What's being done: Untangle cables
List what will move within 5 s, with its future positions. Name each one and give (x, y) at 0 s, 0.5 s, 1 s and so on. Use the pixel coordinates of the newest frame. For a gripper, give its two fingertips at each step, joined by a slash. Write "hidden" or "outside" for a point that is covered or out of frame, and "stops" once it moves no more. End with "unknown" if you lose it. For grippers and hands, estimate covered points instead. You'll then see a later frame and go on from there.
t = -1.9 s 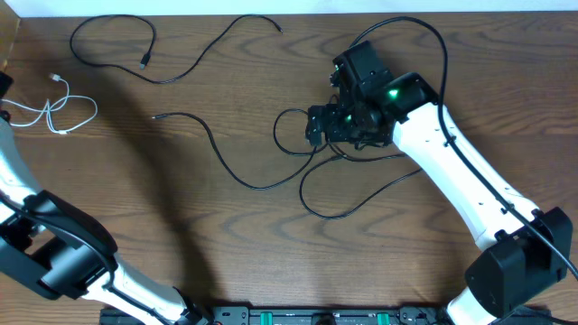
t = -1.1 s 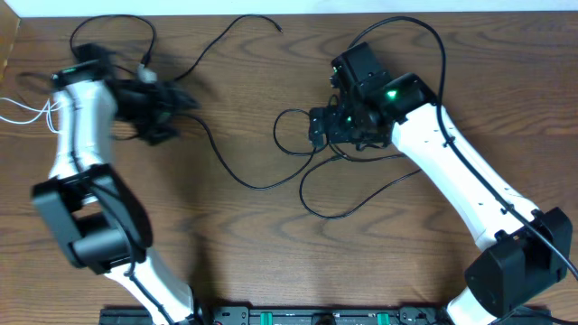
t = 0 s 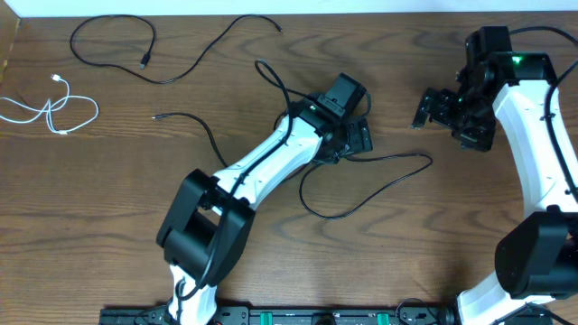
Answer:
long black cable: (305, 157) (305, 157) (303, 147) (302, 143) (302, 144) (302, 144) (299, 145) (296, 146) (293, 144) (293, 144) (293, 149)
robot's left gripper: (335, 153)/(369, 144) (339, 149)/(347, 146) (369, 97)/(371, 96) (351, 60)/(352, 59) (362, 37)/(363, 36) (369, 32)/(370, 30) (370, 33)/(371, 31) (360, 35)/(360, 33) (344, 21)/(344, 19) (355, 26)/(355, 24) (347, 36)/(348, 33)
robot's right gripper: (414, 123)/(457, 142) (411, 124)/(455, 142) (402, 121)/(444, 136) (367, 115)/(385, 105) (364, 125)/(374, 90) (350, 122)/(358, 83) (339, 100)/(339, 99) (339, 91)/(340, 90) (340, 107)/(351, 81) (318, 106)/(324, 90) (325, 98)/(325, 98)

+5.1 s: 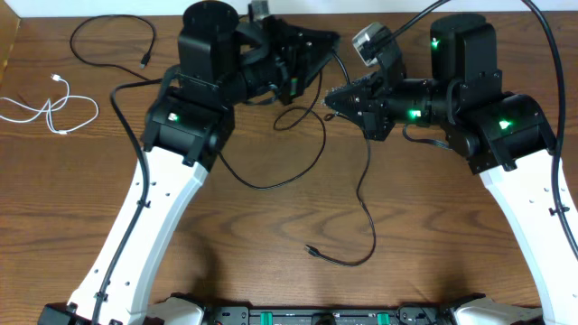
long black cable: (293, 150) (294, 158) (295, 158) (296, 158) (296, 160) (295, 162) (295, 162) (295, 163) (295, 164) (295, 165) (292, 170)
robot's left gripper: (336, 46)/(337, 39) (320, 72)/(329, 54) (337, 76)/(344, 58) (345, 81)/(352, 62) (347, 79)/(354, 61) (351, 76)/(355, 66) (351, 76)/(355, 67) (351, 76)/(355, 66) (351, 76)/(355, 67) (352, 73)/(353, 71) (306, 83)/(307, 81)
robot's right gripper: (329, 99)/(329, 99) (332, 96)/(332, 96) (341, 91)/(341, 91) (338, 94)/(338, 94) (323, 107)/(323, 107) (324, 106)/(324, 106) (324, 106)/(324, 106) (328, 103)/(328, 103) (328, 103)/(328, 103) (326, 107)/(329, 105) (327, 117)/(363, 97)

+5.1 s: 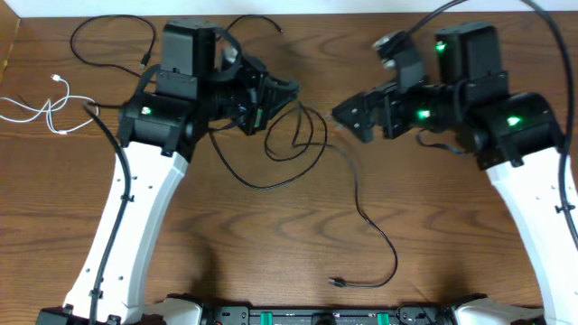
long black cable: (291, 172) (278, 170) (222, 172) (173, 179) (157, 180) (144, 183) (134, 186) stops
robot's left gripper: (296, 90)/(297, 88) (210, 102)/(210, 100) (102, 145)/(102, 143) (33, 173)/(33, 171) outside outside outside (58, 142)/(87, 110) (105, 155)/(131, 128) (111, 152)/(120, 143) (116, 155)/(118, 154)
robot's right gripper: (339, 110)/(376, 95) (362, 106)/(401, 98) (364, 105)/(404, 96) (364, 102)/(405, 94) (364, 103)/(404, 94) (363, 103)/(403, 96) (359, 103)/(398, 100) stops

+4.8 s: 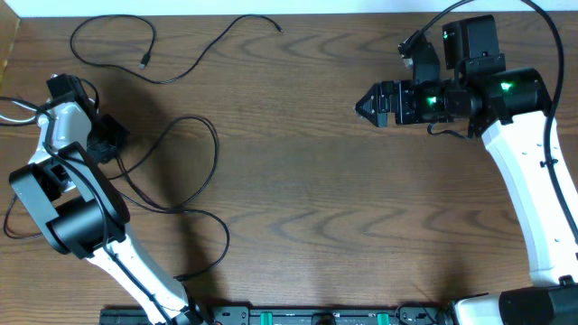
long black cable: (131, 186) (132, 186) (135, 182) (135, 184) (135, 185) (135, 185) (135, 185) (135, 185) (133, 184) (122, 183) (112, 183)
robot's left gripper: (115, 153)/(119, 149) (115, 161)/(116, 159) (101, 154)/(102, 152) (83, 168)/(101, 140) (21, 162)/(36, 129) (7, 241)/(19, 208) (8, 259)/(17, 230) (19, 245)/(25, 224) (22, 230)/(23, 229) outside outside

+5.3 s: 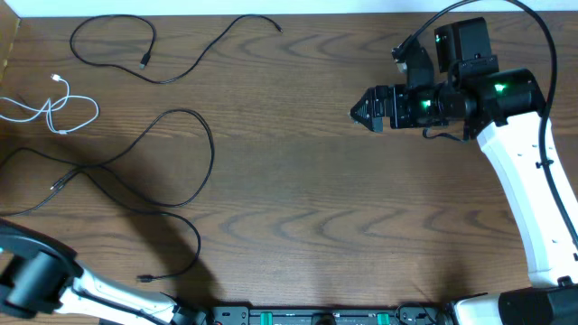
long black cable: (111, 182) (111, 182) (111, 182) (111, 182) (111, 182) (111, 182) (109, 175) (111, 174) (108, 168) stops
robot's left gripper: outside (70, 157)/(75, 119) (84, 169)/(99, 130) (124, 240)/(135, 197) (150, 277)/(144, 238) (157, 278)/(151, 249) (149, 257)/(149, 255) (164, 250)/(164, 248) (144, 204)/(144, 202) (125, 197)/(125, 195) (133, 213)/(134, 184)

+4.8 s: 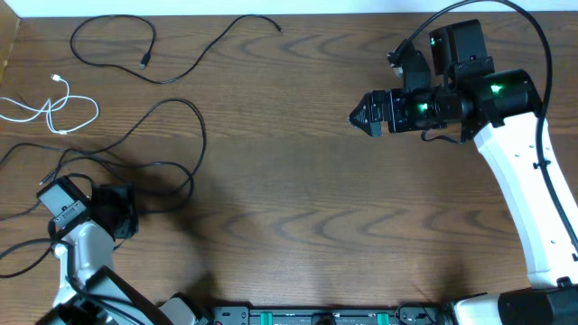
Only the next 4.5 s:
robot's left gripper: (131, 208)/(130, 186) (121, 198)/(125, 167) (165, 162)/(185, 141) (169, 113)/(196, 100) (190, 123)/(215, 115) (195, 128)/(212, 123) (200, 136)/(209, 133) (204, 148)/(206, 147) (203, 166)/(204, 165) (192, 160)/(198, 158)

